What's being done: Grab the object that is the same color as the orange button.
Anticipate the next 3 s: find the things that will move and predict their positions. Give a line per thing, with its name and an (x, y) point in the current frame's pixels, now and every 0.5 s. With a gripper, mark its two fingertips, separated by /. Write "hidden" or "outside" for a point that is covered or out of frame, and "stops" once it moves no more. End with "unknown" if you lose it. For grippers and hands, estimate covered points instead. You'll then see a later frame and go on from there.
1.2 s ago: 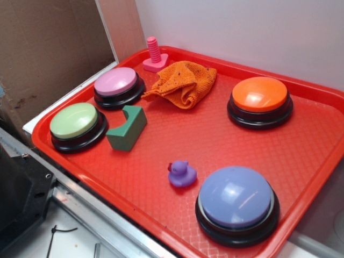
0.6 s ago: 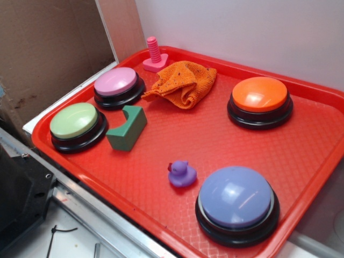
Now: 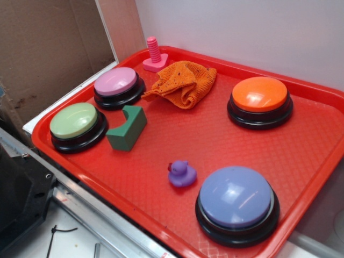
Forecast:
orange cloth: (183, 84) (183, 84) (183, 84) (183, 85) (182, 87) (159, 71) (105, 31)
robot's right gripper: outside (132, 26)/(149, 43) (147, 48)/(157, 67) (164, 61)/(171, 81) (166, 86)/(173, 108) (155, 92)/(160, 105) (89, 31)/(98, 33)

